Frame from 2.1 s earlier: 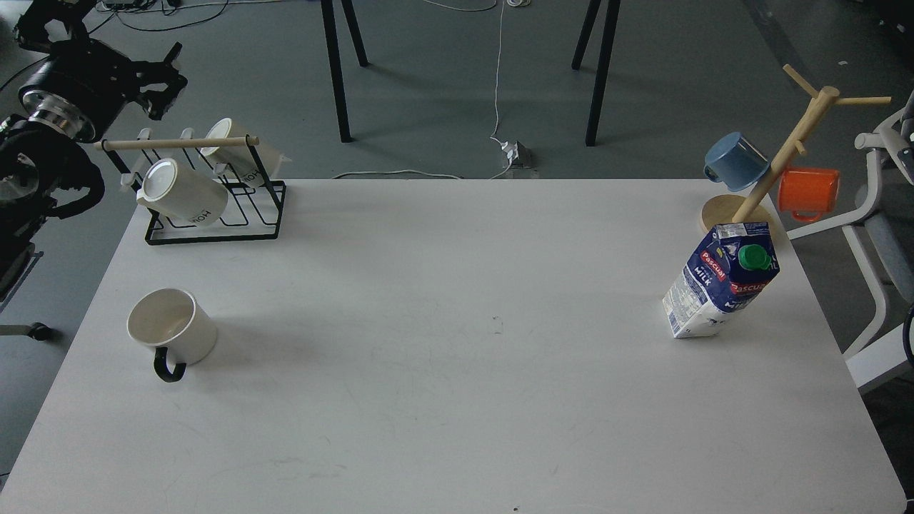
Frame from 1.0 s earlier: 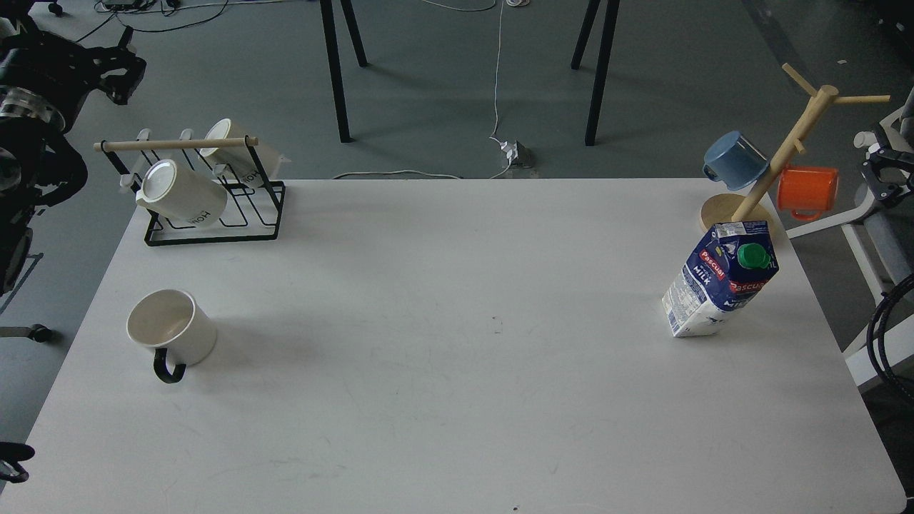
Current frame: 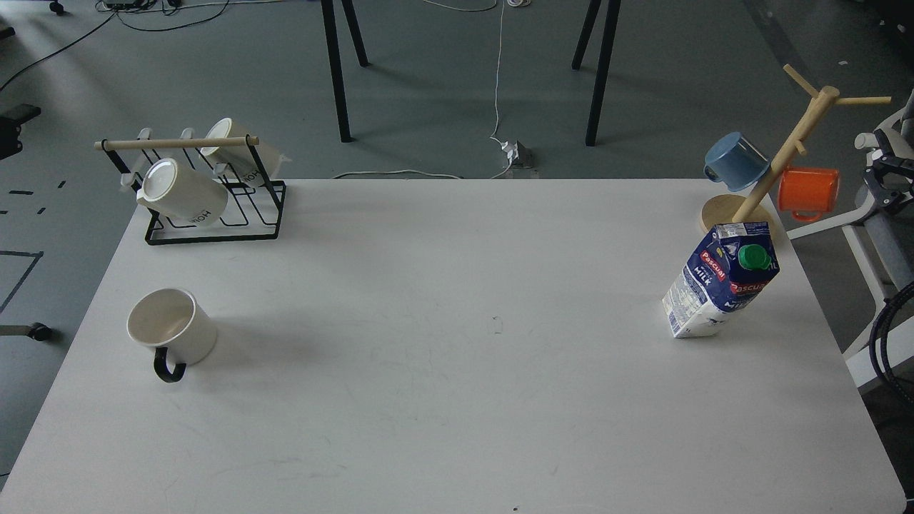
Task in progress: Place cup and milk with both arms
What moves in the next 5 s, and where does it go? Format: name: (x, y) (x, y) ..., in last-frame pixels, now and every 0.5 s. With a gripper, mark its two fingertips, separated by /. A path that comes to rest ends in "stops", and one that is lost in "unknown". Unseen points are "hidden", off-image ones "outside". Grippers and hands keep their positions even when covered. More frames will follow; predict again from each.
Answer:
white mug with black handle: (173, 331) (173, 331) (173, 331) (173, 331) (173, 331) (173, 331) (176, 324) (228, 285) (417, 271) (468, 323) (458, 334)
robot's left gripper: (38, 89)/(21, 148) (145, 192)/(91, 194) (114, 312)/(54, 302) (111, 348)/(51, 339) (123, 362)/(65, 355) (122, 362)/(88, 358) (112, 348)/(112, 348) (149, 302)/(148, 302) (370, 280)/(370, 279) (420, 326)/(412, 320) (407, 334)/(392, 324)
robot's right gripper: outside/(884, 132) outside/(891, 146) outside/(886, 161) outside/(887, 164) outside/(886, 170) outside/(886, 174) outside/(888, 178) outside/(889, 180) outside outside outside

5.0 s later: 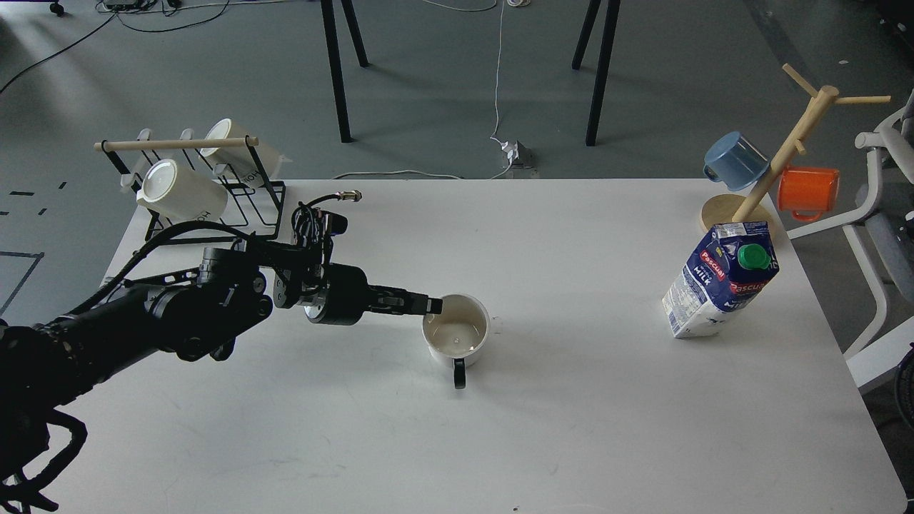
blue and white milk carton: (721, 280) (721, 280) (721, 280) (721, 280) (721, 280) (721, 280) (721, 280) (716, 281) (690, 279) (638, 279) (587, 292)
robot's left gripper: (407, 334)/(392, 323) (405, 200)/(370, 208) (138, 58)/(153, 114) (134, 115)/(155, 170) (142, 132)/(162, 185) (147, 153)/(166, 206) (154, 162)/(172, 214) (159, 168)/(176, 220) (165, 172)/(182, 224) (168, 179)/(184, 230) (167, 186)/(183, 237)
robot's right gripper: outside outside outside (804, 372)/(742, 385) (757, 324)/(698, 335) (767, 298)/(706, 308) (758, 275)/(698, 284) (735, 267)/(699, 272) (721, 273)/(699, 277) (619, 271)/(598, 279) (569, 291)/(549, 301)

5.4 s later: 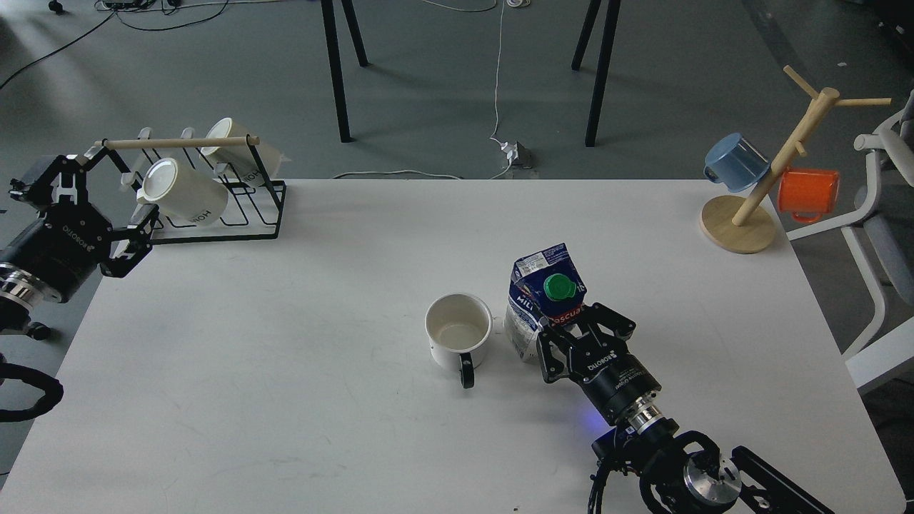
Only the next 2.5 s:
robot's right gripper: (555, 294)/(535, 304) (544, 299)/(515, 315) (563, 299)/(512, 328) (584, 312)/(533, 344) (683, 308)/(625, 338) unknown

